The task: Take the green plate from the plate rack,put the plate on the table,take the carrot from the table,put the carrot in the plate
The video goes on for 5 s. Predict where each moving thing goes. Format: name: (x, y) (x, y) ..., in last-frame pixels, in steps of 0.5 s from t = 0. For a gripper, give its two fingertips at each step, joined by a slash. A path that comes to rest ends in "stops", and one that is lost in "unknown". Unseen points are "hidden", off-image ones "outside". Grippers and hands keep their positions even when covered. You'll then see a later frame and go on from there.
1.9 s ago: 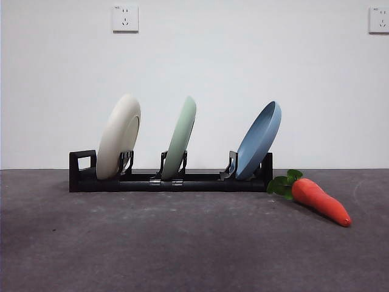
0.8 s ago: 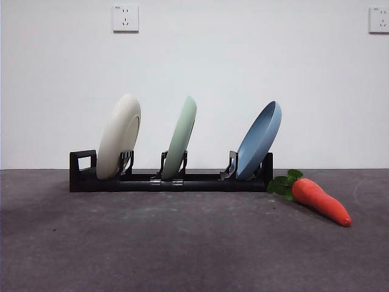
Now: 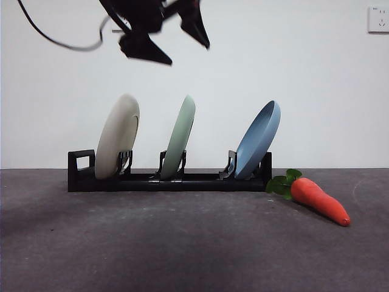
green plate: (179, 137) (179, 137) (180, 138) (182, 125) (181, 69) (164, 44) (161, 120) (171, 208) (174, 214) stops
left gripper: (171, 64)/(208, 48) (176, 118)/(214, 110) (184, 120)/(206, 117) (191, 104)/(198, 106) (190, 41)/(196, 42) (179, 27)/(184, 31) (174, 117)/(176, 124) (174, 206)/(177, 225) (175, 201)/(185, 243) outside outside
right gripper: outside outside outside outside outside outside outside outside outside (317, 69)/(368, 100) (285, 171)/(332, 178)

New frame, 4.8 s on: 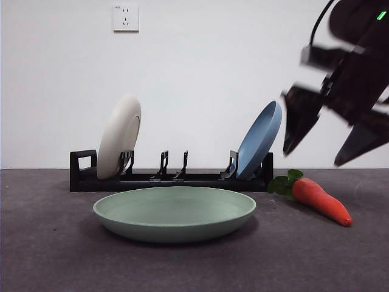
orange carrot with green leaves: (312, 197) (312, 197) (312, 197) (310, 195) (189, 151) (176, 195) (173, 201) stops
right gripper: (285, 155)/(336, 165) (284, 191)/(327, 193) (288, 194)/(324, 193) (292, 198)/(317, 192) (174, 152)/(201, 150) (163, 199)/(191, 192) (176, 147)/(232, 157) (275, 3)/(338, 47) outside outside outside

